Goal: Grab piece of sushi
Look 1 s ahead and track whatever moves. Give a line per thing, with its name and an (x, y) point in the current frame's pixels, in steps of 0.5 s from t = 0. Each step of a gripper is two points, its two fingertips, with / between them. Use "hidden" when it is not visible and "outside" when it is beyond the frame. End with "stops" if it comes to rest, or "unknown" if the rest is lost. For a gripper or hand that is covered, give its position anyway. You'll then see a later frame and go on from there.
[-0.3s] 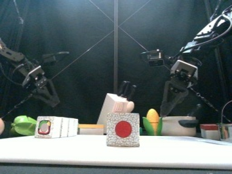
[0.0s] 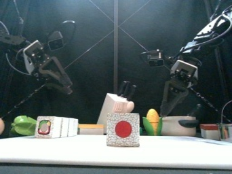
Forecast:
left gripper: (71, 91)/(69, 93) (105, 105)/(104, 108) (120, 112)/(117, 113)

